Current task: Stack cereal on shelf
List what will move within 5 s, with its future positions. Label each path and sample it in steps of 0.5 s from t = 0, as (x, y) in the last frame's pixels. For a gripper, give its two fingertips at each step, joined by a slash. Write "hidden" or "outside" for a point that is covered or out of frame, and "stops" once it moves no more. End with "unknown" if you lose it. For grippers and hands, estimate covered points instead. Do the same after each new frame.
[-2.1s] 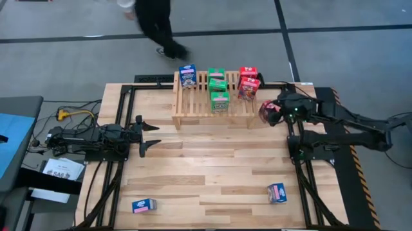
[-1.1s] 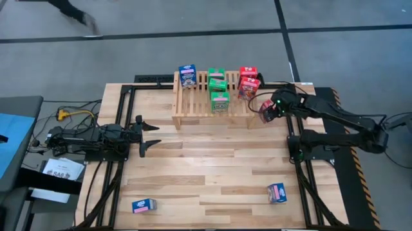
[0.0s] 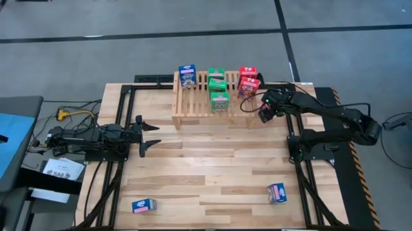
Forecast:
red cereal box: (267, 112) (267, 113) (270, 114) (274, 113) (269, 106) (253, 101) stops
robot's right gripper: (266, 113)/(277, 108) (267, 114)/(274, 111) (270, 116)/(278, 112) (279, 114)/(286, 110) (274, 110)/(280, 103) (259, 105)/(261, 96) (252, 103)/(254, 94) (252, 102)/(254, 92) (250, 102)/(252, 90) (251, 98)/(254, 87) (264, 109)/(269, 99)

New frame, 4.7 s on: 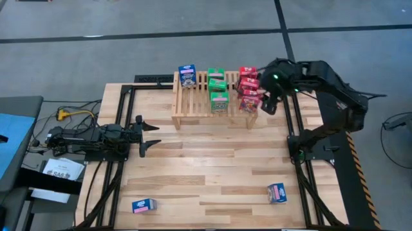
robot's right gripper: (257, 100)/(262, 89) (259, 112)/(264, 103) (253, 109)/(259, 100) (254, 109)/(259, 101) (259, 132)/(266, 126) (263, 155)/(271, 151) (267, 172)/(279, 170) (274, 189)/(286, 187) (277, 194)/(290, 191) (274, 196)/(292, 191) (271, 195)/(286, 192)

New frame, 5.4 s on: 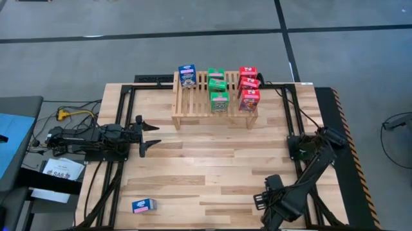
blue cereal box: hidden hidden (216, 157) (210, 155) (207, 155) (210, 156) stops
robot's right gripper: (269, 193)/(280, 191) (257, 189)/(265, 186) (229, 169)/(234, 162) (210, 153)/(213, 146) (212, 158)/(214, 151) (212, 159)/(214, 150) (211, 157)/(215, 144) (225, 151)/(227, 135) (248, 149)/(247, 135) (257, 146)/(255, 133) (255, 143)/(255, 131)

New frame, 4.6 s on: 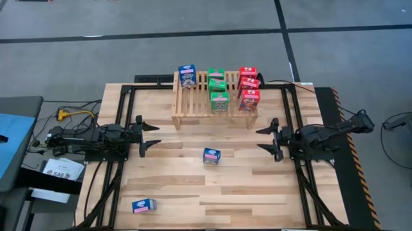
robot's left gripper: (160, 129)/(162, 140) (160, 129)/(162, 140) (160, 129)/(162, 140) (160, 128)/(162, 140) (161, 128)/(162, 139) (165, 123)/(167, 138) (188, 130)/(187, 147) (204, 138)/(202, 154) (209, 144)/(206, 159) (210, 146)/(208, 160) (209, 151)/(208, 159)

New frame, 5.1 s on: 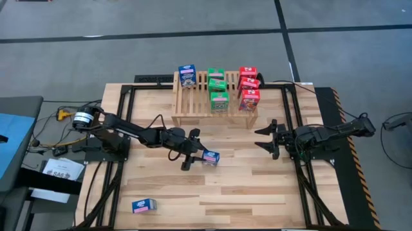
blue cereal box: (210, 158) (194, 135) (184, 104) (183, 90) stops
robot's left gripper: (209, 151)/(207, 159) (193, 135)/(192, 144) (173, 89)/(176, 99) (181, 83)/(182, 91) (183, 82)/(183, 90) (182, 78)/(183, 89) (173, 74)/(175, 88) (156, 119)/(154, 132) (152, 149)/(150, 163) (150, 172)/(150, 186) (144, 187)/(145, 203)

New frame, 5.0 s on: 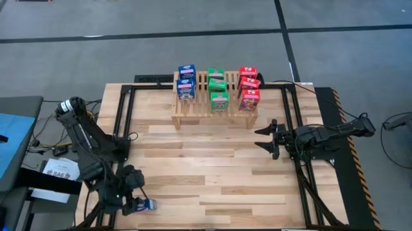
blue cereal box: (144, 206) (144, 206) (144, 206) (146, 203) (160, 169) (174, 129) (183, 108) (186, 103) stops
robot's left gripper: (144, 187)/(145, 203) (142, 195)/(144, 213) (145, 199)/(147, 216) (147, 201)/(148, 210) (160, 172)/(161, 179) (173, 125)/(173, 133) (184, 105)/(183, 113) (187, 100)/(187, 107) (188, 96)/(188, 106) (186, 90)/(186, 103) (168, 100)/(167, 113)

